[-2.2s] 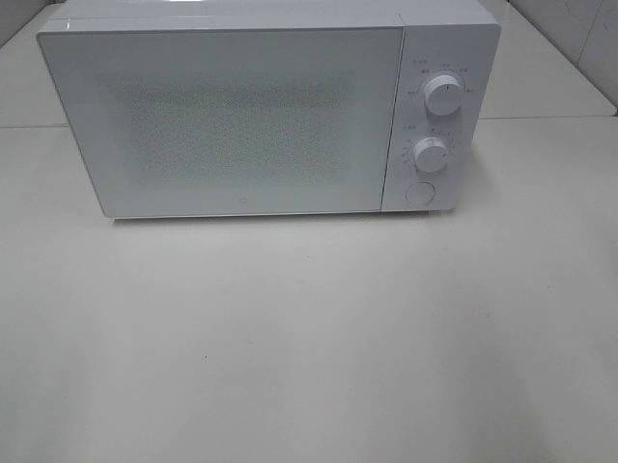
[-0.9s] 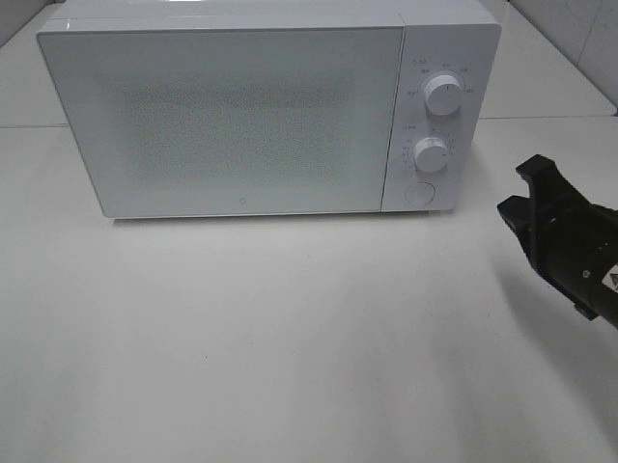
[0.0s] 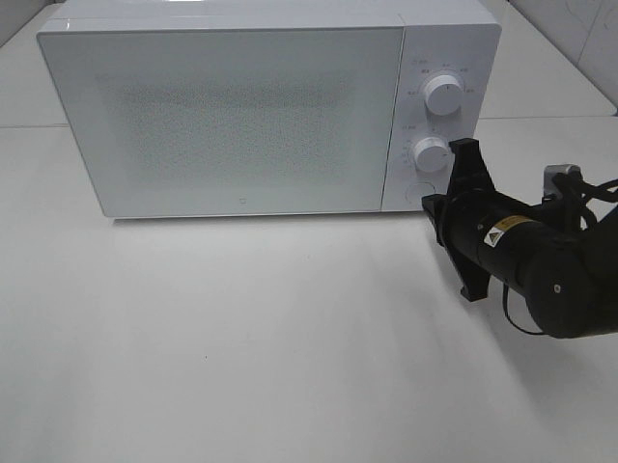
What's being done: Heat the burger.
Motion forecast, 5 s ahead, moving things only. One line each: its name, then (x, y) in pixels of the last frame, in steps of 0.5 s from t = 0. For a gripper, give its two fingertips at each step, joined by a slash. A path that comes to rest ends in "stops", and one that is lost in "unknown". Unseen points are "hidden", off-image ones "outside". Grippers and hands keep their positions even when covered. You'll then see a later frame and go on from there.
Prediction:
white microwave door: (230, 123) (230, 123) (230, 123) (230, 123) (230, 123) (230, 123) (230, 123) (219, 135) (193, 167) (166, 199) (151, 218)
right gripper: (423, 205)/(425, 199) (419, 200)/(420, 194) (416, 197)/(418, 191) (413, 195)/(415, 189) (413, 194)/(414, 189) (412, 194)/(414, 188) (411, 194)/(413, 188) (411, 194)/(413, 188) (411, 194)/(413, 189) (411, 195)/(413, 189) (407, 199)/(409, 193)

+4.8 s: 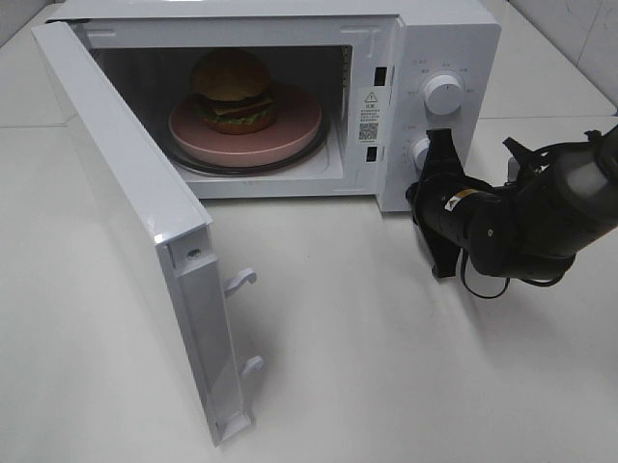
right gripper: (410, 195)/(412, 189) (402, 205)/(404, 199) (417, 209)/(419, 203) (416, 211)/(421, 200) (406, 237)/(419, 211) (401, 264)/(429, 202) (403, 271)/(430, 181) (345, 242)/(358, 149) (282, 223)/(291, 132) (251, 208)/(259, 121) (239, 205)/(246, 119)

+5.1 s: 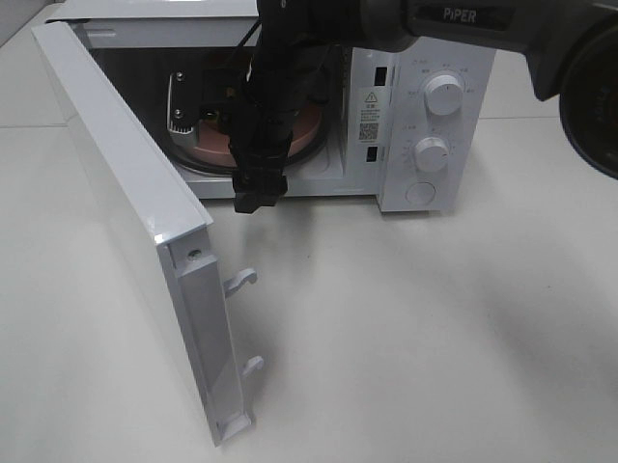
right gripper: (238, 205)/(244, 120) (238, 203)/(245, 118) (239, 198)/(246, 114) (241, 189)/(247, 108) (230, 182)/(239, 109) (219, 176)/(232, 110) (218, 179)/(231, 118) (217, 182)/(230, 125) (216, 185)/(229, 133) (223, 169)/(228, 146) (231, 166)/(233, 155)

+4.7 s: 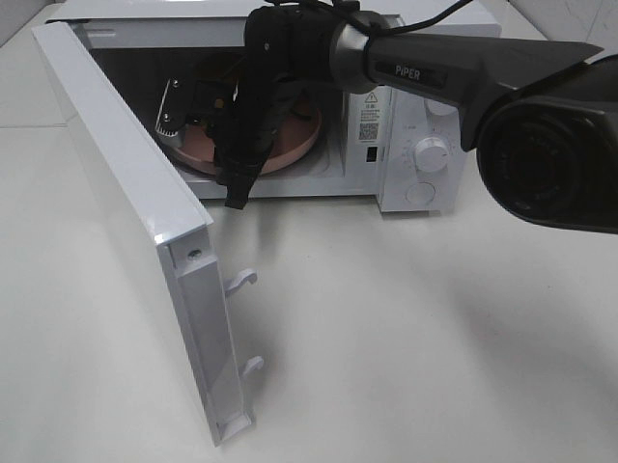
pink plate: (243, 130) (246, 136) (263, 148) (263, 168) (277, 174) (292, 162) (338, 166) (412, 190) (474, 206) (568, 192) (616, 185)
burger: (230, 95) (230, 101) (241, 115) (236, 132) (242, 141) (259, 127) (308, 124) (381, 138) (443, 148) (546, 136) hidden
right gripper: (225, 162)/(228, 151) (235, 168)/(237, 157) (254, 182)/(256, 172) (271, 205)/(273, 194) (301, 212)/(303, 200) (326, 203)/(328, 192) (385, 208)/(387, 196) (478, 235)/(480, 221) (555, 251)/(557, 238) (608, 233)/(609, 221) (616, 220)/(616, 209)

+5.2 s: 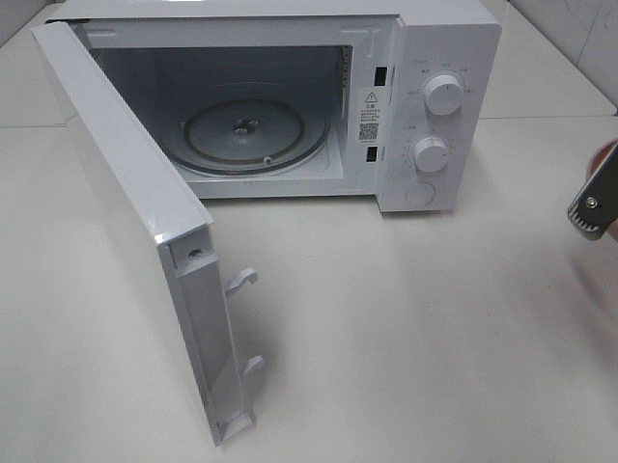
right gripper: (616, 227)/(616, 217) (616, 241)/(616, 231) (616, 257)/(616, 241) (616, 278)/(616, 246) (616, 311)/(616, 241) (591, 311)/(616, 231) (606, 288)/(616, 217) outside outside outside outside

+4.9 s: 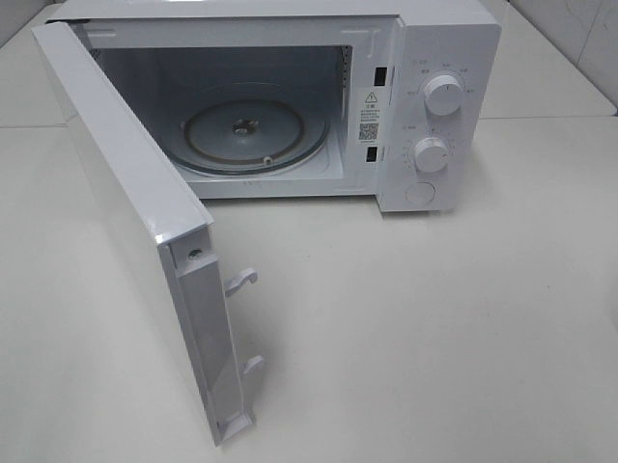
white microwave door: (151, 218) (151, 218) (151, 218) (151, 218) (151, 218) (151, 218) (151, 218) (151, 218) (151, 218) (189, 193) (225, 161)
left gripper: outside outside outside outside outside outside outside outside (18, 160)/(19, 203) (79, 168)/(73, 206) (111, 168)/(104, 201)

